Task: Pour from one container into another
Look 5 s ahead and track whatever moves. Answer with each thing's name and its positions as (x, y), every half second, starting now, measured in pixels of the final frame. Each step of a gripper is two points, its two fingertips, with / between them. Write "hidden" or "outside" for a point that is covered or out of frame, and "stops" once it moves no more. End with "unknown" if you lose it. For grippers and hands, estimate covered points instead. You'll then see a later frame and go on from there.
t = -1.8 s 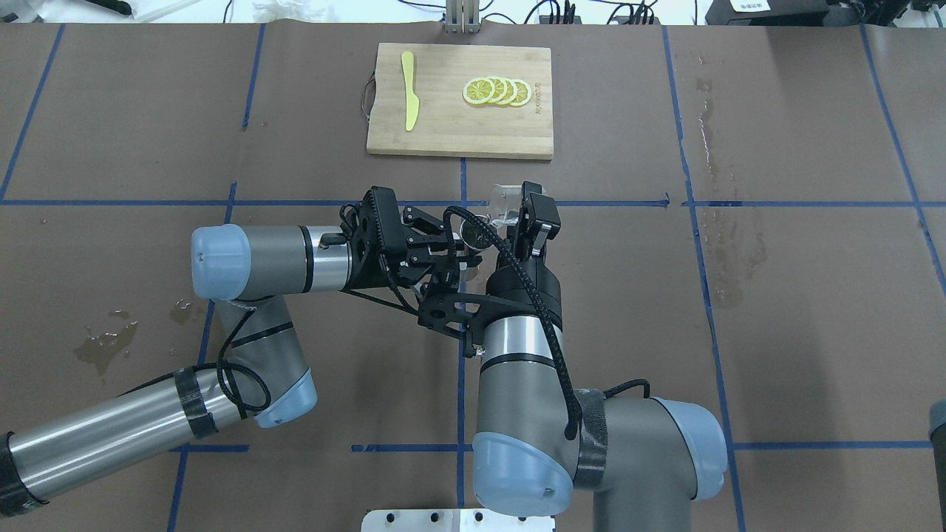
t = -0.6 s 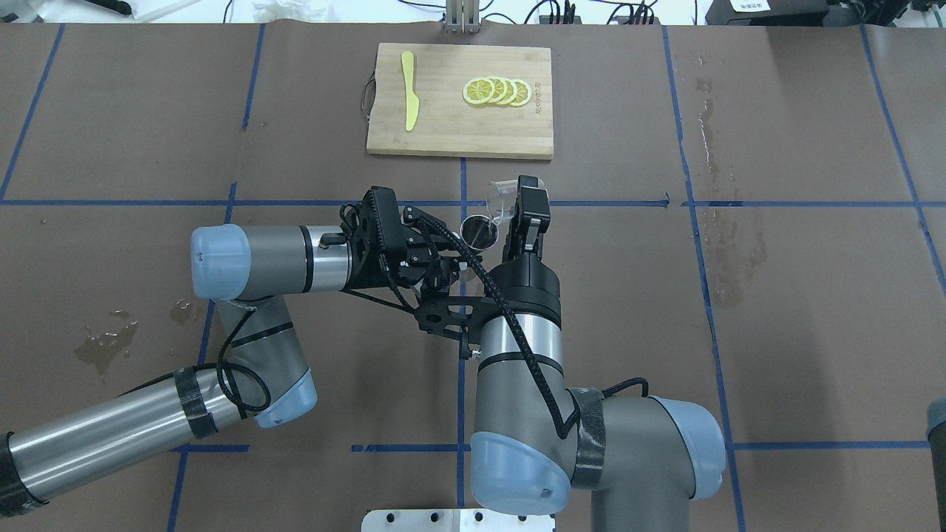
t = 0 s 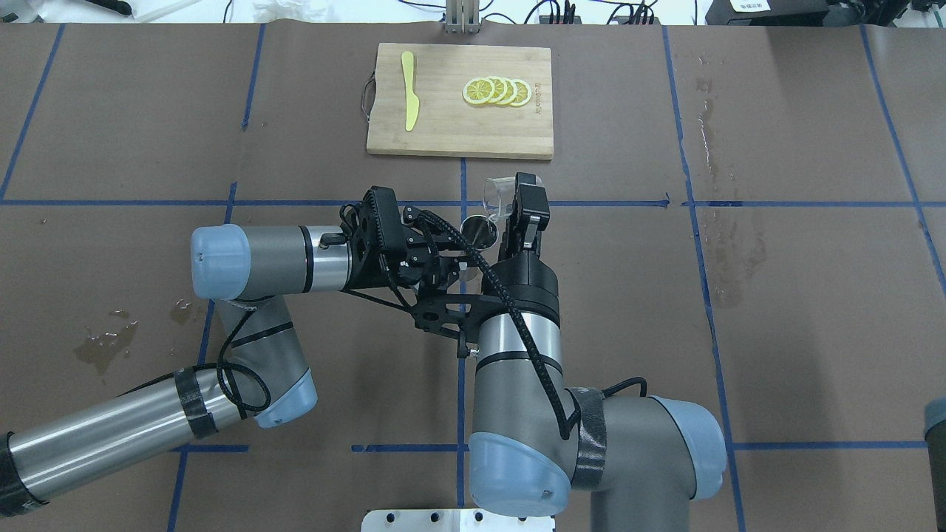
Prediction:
steel jigger: (475, 245) (475, 245) (473, 245) (472, 245) (444, 225) (357, 229) (257, 237) (180, 212) (150, 196) (132, 229) (115, 254)
small clear glass cup: (510, 197) (502, 190) (502, 186) (518, 175) (530, 167) stops
robot's left gripper: (479, 247)/(483, 260) (479, 248)/(483, 261) (478, 249)/(482, 262) (475, 245)/(479, 258) (450, 223)/(454, 236) (376, 216)/(380, 229) (270, 236)/(275, 248) (197, 210)/(205, 220) (164, 195)/(174, 203) (142, 228)/(153, 233) (122, 250)/(134, 255)
robot's right gripper: (518, 203)/(527, 174) (507, 198)/(525, 168) (505, 197)/(532, 170) (524, 183)/(555, 158) (532, 178)/(563, 154) stops

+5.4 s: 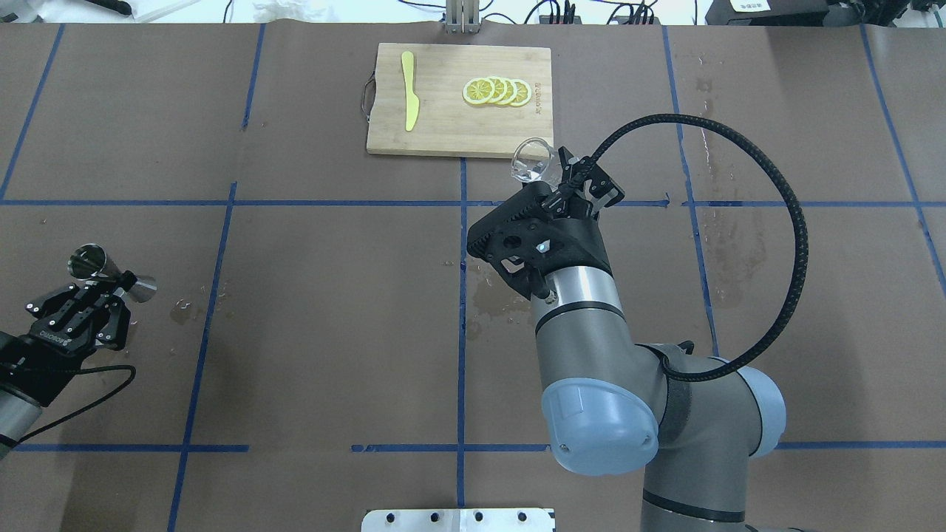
steel jigger: (111, 273) (115, 301) (124, 311) (136, 315) (147, 320) (154, 324) (160, 329) stops
robot's left gripper: (119, 270)/(131, 275) (124, 302)/(136, 306) (127, 306)/(140, 309) (144, 311)/(156, 315) (158, 318)/(170, 323) (163, 322)/(175, 326) (169, 327)/(181, 331) stops

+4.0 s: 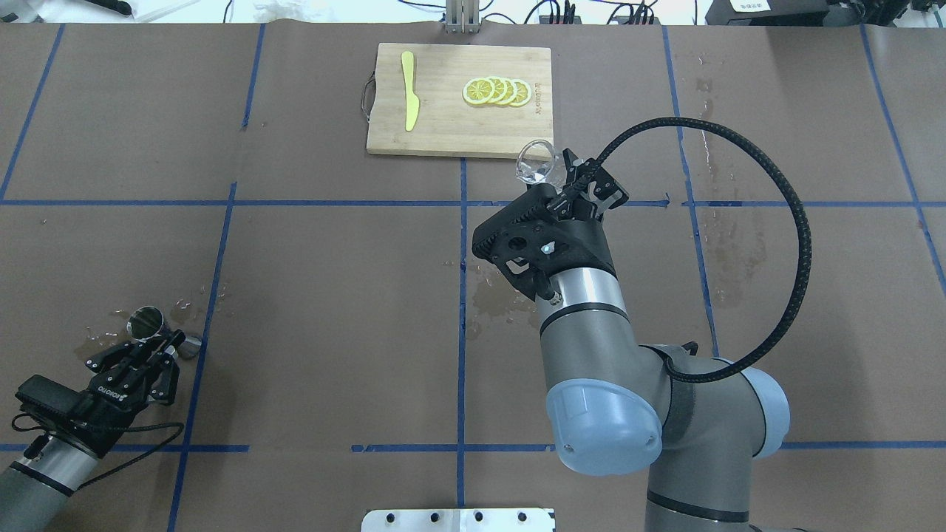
robot's left gripper: (170, 329)/(182, 334) (169, 329)/(181, 334) (169, 330)/(180, 334) (168, 329)/(179, 334) (168, 329)/(179, 334) (167, 329)/(179, 334) (158, 327)/(186, 339) (142, 327)/(190, 347) (135, 319)/(186, 338) (122, 308)/(174, 326) (85, 295)/(138, 322)

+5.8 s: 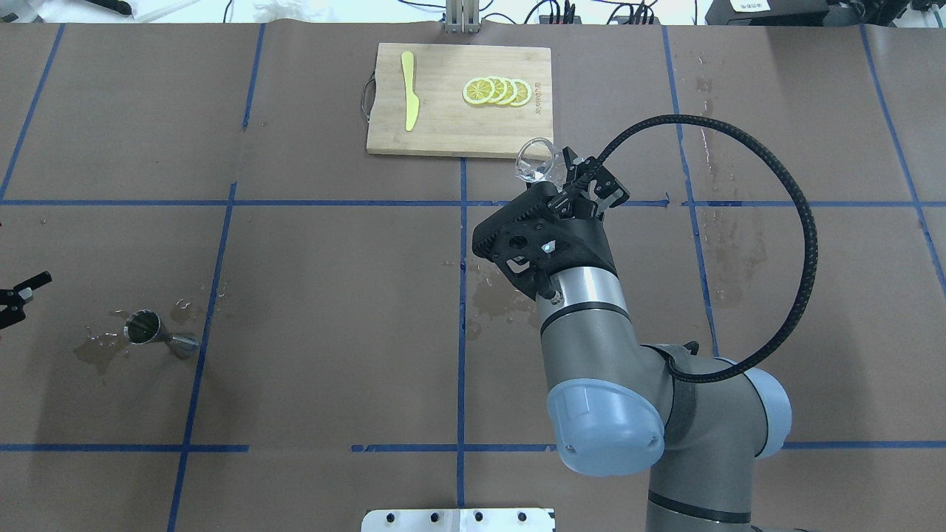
small clear glass cup: (538, 163) (538, 163) (538, 163) (538, 163) (539, 163) (540, 163) (550, 166) (607, 188) (652, 208) (702, 236) (716, 255)
robot's left gripper: outside/(47, 272) outside/(24, 214) outside outside outside outside outside stops
robot's right gripper: (538, 176)/(571, 152) (538, 176)/(570, 152) (538, 176)/(571, 153) (538, 176)/(570, 153) (537, 177)/(571, 154) (537, 176)/(572, 155) (551, 181)/(588, 163) (601, 198)/(638, 182) (651, 217)/(687, 206) (688, 235)/(722, 230) (701, 250)/(733, 248)

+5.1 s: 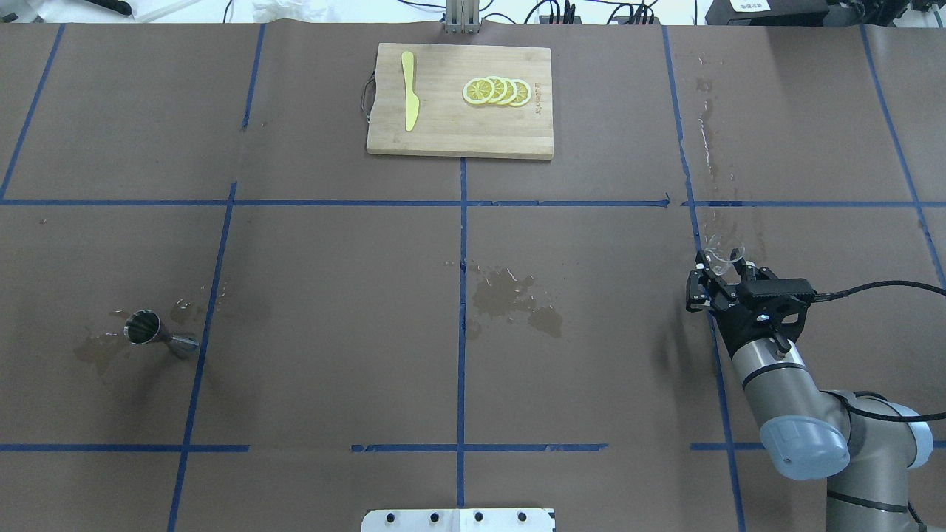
small clear glass cup: (718, 260) (721, 271) (723, 279) stops
robot's right gripper: (704, 254)/(735, 252) (709, 265)/(739, 264) (707, 277)/(737, 276) (703, 278)/(739, 278) (695, 282)/(749, 281) (697, 272)/(754, 270) (698, 265)/(756, 261) (720, 233)/(778, 225) (801, 180)/(860, 166) (938, 139)/outside outside

